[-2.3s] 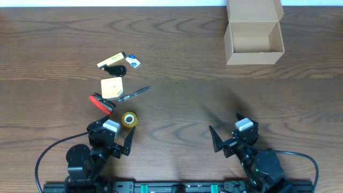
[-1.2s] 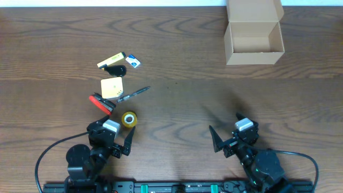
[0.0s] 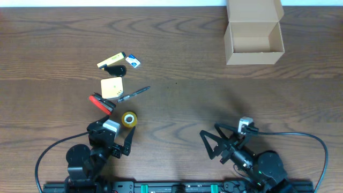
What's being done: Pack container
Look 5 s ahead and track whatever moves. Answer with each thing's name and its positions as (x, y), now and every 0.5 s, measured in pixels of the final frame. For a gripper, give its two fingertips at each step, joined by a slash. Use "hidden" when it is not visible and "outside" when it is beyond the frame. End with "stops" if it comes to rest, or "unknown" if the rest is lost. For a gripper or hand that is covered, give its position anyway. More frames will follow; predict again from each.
open cardboard box: (255, 31) (255, 31) (255, 31) (255, 31) (255, 31) (255, 31) (255, 31) (254, 31) (235, 34) (204, 38) (181, 52)
right gripper: (201, 132)/(216, 125) (197, 103)/(215, 103) (197, 69)/(216, 75) (217, 45)/(233, 47) (220, 45)/(235, 46) (220, 45)/(235, 46) (223, 47)/(233, 47) (224, 49)/(231, 49) (207, 52)/(213, 52) (178, 57)/(184, 56) (153, 72)/(158, 71)

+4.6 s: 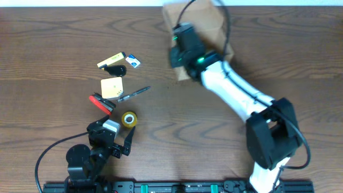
open cardboard box: (198, 39) (176, 56) (180, 57) (177, 62) stops
right gripper: (173, 58)/(178, 56) (148, 76)/(153, 75) (150, 78)/(155, 76) (150, 81)/(156, 80) (154, 77)/(165, 75) (187, 69)/(198, 68) (197, 75)/(210, 74) (195, 79)/(207, 79) (194, 82)/(204, 82) (195, 82)/(205, 82) (192, 79)/(204, 79)

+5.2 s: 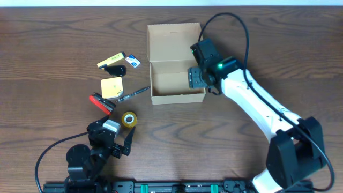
right gripper: (190, 78)/(203, 77) (204, 75)/(215, 75) (209, 78)/(218, 78) (208, 81)/(215, 81) (206, 81)/(214, 81) (206, 80)/(213, 80) (205, 75)/(212, 76) (204, 70)/(212, 71) (203, 70)/(211, 70) (203, 69)/(210, 70) (204, 73)/(211, 73)

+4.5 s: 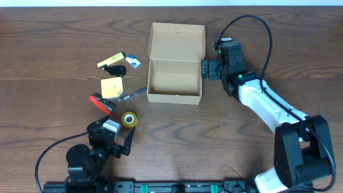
left gripper: (108, 116)/(134, 127) (108, 116)/(134, 127) (108, 116)/(134, 127) (108, 116)/(134, 127) (117, 118)/(140, 131) (119, 114)/(141, 125) (105, 100)/(127, 104) (96, 87)/(119, 87) (98, 83)/(122, 83) (99, 84)/(123, 84) (100, 84)/(125, 84)
right gripper: (203, 69)/(210, 70) (204, 73)/(211, 73) (205, 77)/(213, 77) (206, 81)/(213, 81) stops

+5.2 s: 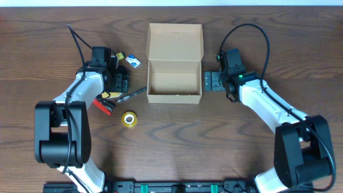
yellow sticky note pad: (112, 87) (110, 87) (109, 87) (107, 86) hidden hidden hidden (171, 72) (172, 83) (169, 83) (165, 83)
left gripper: (101, 84)/(126, 84) (99, 85)/(124, 84) (98, 86)/(121, 85) (96, 84)/(119, 82) (114, 65)/(135, 67) (137, 48)/(156, 54) (154, 63)/(170, 60) (164, 83)/(176, 64) (169, 91)/(173, 74) (167, 92)/(169, 74) (163, 91)/(165, 74)

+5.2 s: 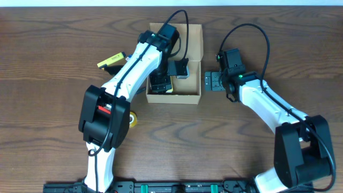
left gripper: (161, 91)/(162, 74) (162, 92)/(163, 74) (162, 93)/(163, 73) (164, 93)/(164, 72) (155, 84)/(159, 65) (132, 76)/(143, 59) (116, 78)/(128, 63) (107, 84)/(120, 69) (104, 93)/(116, 76) (101, 104)/(112, 84) (97, 118)/(107, 93)

